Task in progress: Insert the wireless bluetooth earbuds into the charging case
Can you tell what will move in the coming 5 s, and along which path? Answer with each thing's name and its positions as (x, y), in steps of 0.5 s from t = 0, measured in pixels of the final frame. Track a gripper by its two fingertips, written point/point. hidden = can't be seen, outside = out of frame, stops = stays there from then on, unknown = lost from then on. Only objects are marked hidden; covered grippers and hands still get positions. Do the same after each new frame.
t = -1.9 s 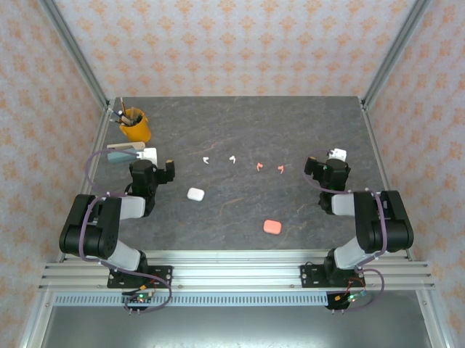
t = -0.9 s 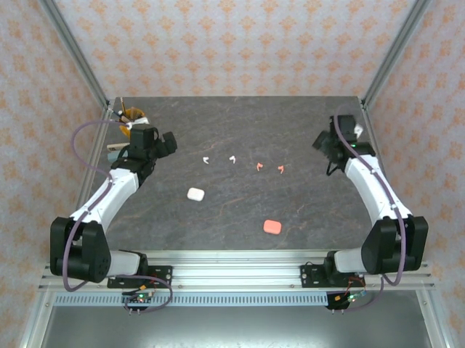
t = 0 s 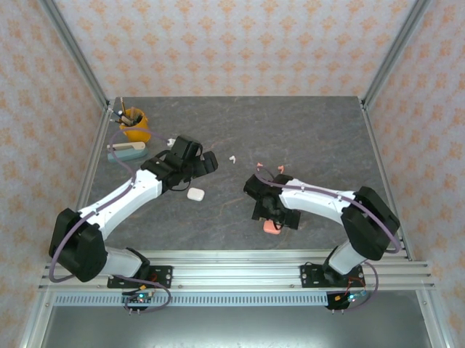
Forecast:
pink earbud charging case: (272, 227) (272, 227) (272, 227) (270, 220) (266, 209) (261, 200) (255, 196) (249, 191) stops
robot's left gripper: (187, 170)/(211, 162) (192, 171)/(217, 163) (196, 169)/(221, 161) (197, 169)/(222, 161) (200, 172)/(224, 163) (213, 190)/(233, 180) (227, 189)/(245, 181) (193, 170)/(211, 158) (186, 176)/(205, 164) stops
robot's right gripper: (264, 217)/(290, 223) (264, 221)/(288, 228) (264, 223)/(284, 229) (265, 223)/(280, 227) (258, 206)/(272, 212) (259, 193)/(268, 202) (254, 180)/(266, 193) (246, 183)/(269, 191) (241, 190)/(263, 194) (240, 190)/(260, 193) (240, 190)/(256, 193)

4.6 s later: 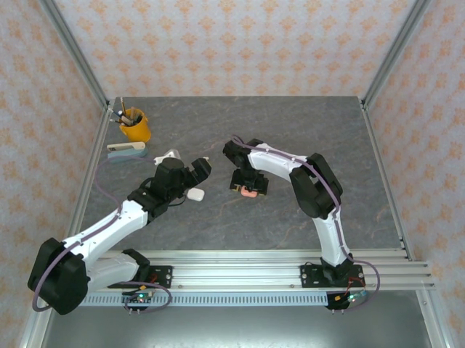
pink earbud charging case: (249, 191) (249, 192) (249, 194) (259, 187) (260, 183) (259, 182) (258, 181) (257, 176) stops
robot's left gripper: (187, 177)/(206, 165) (187, 178)/(206, 165) (189, 179)/(208, 166) (209, 186)/(228, 177) (231, 192)/(246, 187) (242, 189)/(254, 185) (252, 185)/(261, 180) (250, 184)/(260, 179) (225, 177)/(242, 169) (207, 176)/(225, 167) (204, 178)/(223, 169)
robot's right gripper: (240, 190)/(260, 193) (241, 190)/(256, 193) (244, 191)/(258, 195) (255, 183)/(266, 191) (257, 179)/(266, 188) (254, 177)/(263, 187) (254, 177)/(262, 187) (258, 171)/(269, 185) (257, 162)/(273, 178) (251, 169)/(271, 176) (249, 178)/(267, 179)

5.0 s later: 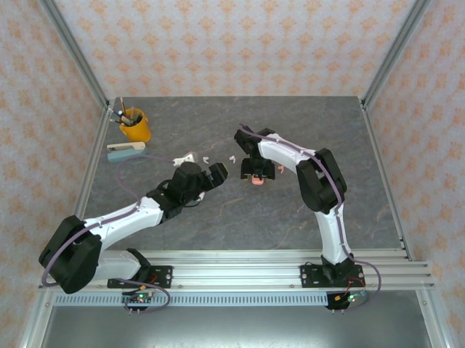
pink earbud charging case: (258, 177) (256, 178) (248, 195) (254, 202) (258, 202) stops
robot's left gripper: (204, 179)/(223, 169) (202, 179)/(222, 169) (202, 179)/(221, 169) (203, 182)/(222, 172) (202, 181)/(221, 171) (198, 179)/(218, 168) (193, 175)/(213, 163) (194, 177)/(213, 164) stops
robot's right gripper: (249, 178)/(267, 178) (251, 178)/(262, 177) (243, 196)/(252, 192) (248, 203)/(265, 194) (258, 208)/(275, 199) (244, 192)/(270, 193) (245, 190)/(269, 197) (247, 196)/(269, 204) (248, 198)/(267, 205) (251, 198)/(267, 204) (253, 198)/(266, 204)

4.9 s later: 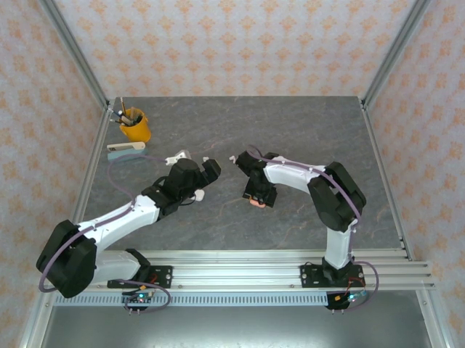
pink earbud charging case: (258, 201) (258, 199) (258, 192) (257, 185) (256, 184) (254, 184) (253, 183) (249, 169) (251, 160) stops
robot's left gripper: (195, 178)/(215, 166) (201, 182)/(220, 171) (216, 194)/(235, 186) (229, 194)/(244, 188) (240, 191)/(253, 186) (247, 187)/(257, 183) (252, 185)/(257, 182) (246, 177)/(249, 176) (252, 162)/(255, 161) stops
robot's right gripper: (252, 199)/(267, 204) (253, 195)/(266, 201) (255, 185)/(266, 194) (254, 180)/(263, 190) (252, 179)/(260, 190) (250, 179)/(259, 190) (249, 179)/(258, 189) (272, 157)/(286, 176) (264, 153)/(279, 164) (258, 155)/(270, 163) (268, 163)/(279, 173)

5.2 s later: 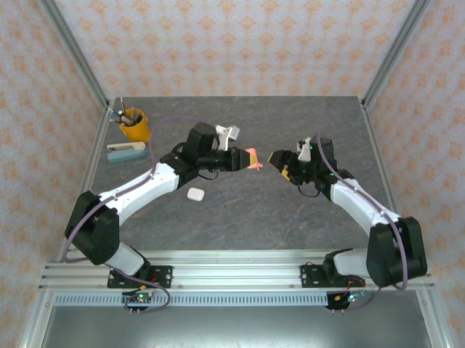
pink earbud charging case: (251, 158) (254, 153) (256, 154) (256, 152) (256, 152) (257, 151) (257, 152) (255, 155) (252, 159) stops
robot's left gripper: (250, 160)/(253, 160) (253, 155)/(255, 155) (255, 155)/(257, 155) (256, 154)/(258, 154) (256, 155)/(258, 154) (255, 154)/(260, 152) (250, 155)/(262, 152) (240, 141)/(255, 142) (242, 156)/(251, 155) (245, 162)/(252, 159) (246, 164)/(251, 161)
robot's right gripper: (269, 160)/(279, 170) (267, 158)/(272, 163) (265, 156)/(269, 160) (261, 156)/(265, 160) (260, 156)/(261, 157) (261, 156)/(261, 156) (265, 159)/(265, 160) (265, 161)/(265, 161) (260, 165)/(260, 165) stops

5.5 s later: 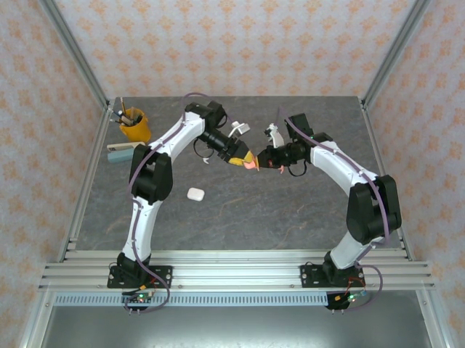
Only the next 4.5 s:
pink earbud charging case: (249, 161) (246, 158) (242, 156) (239, 153) (231, 170) (249, 154) (234, 144) (233, 143) (238, 138) (243, 133)
robot's left gripper: (247, 164)/(251, 161) (249, 164)/(250, 163) (241, 176)/(243, 176) (240, 159)/(243, 161) (232, 168)/(236, 170) (250, 156)/(253, 159) (236, 147)/(239, 149) (235, 146)/(239, 148) (248, 134)/(252, 137) (244, 134)/(249, 136)
robot's right gripper: (256, 164)/(256, 164) (256, 163)/(256, 163) (268, 149)/(282, 151) (286, 165)/(301, 172) (288, 170)/(304, 178) (270, 155)/(285, 163) (268, 152)/(282, 160) (275, 127)/(286, 135) (274, 129)/(285, 137) (281, 127)/(292, 135)

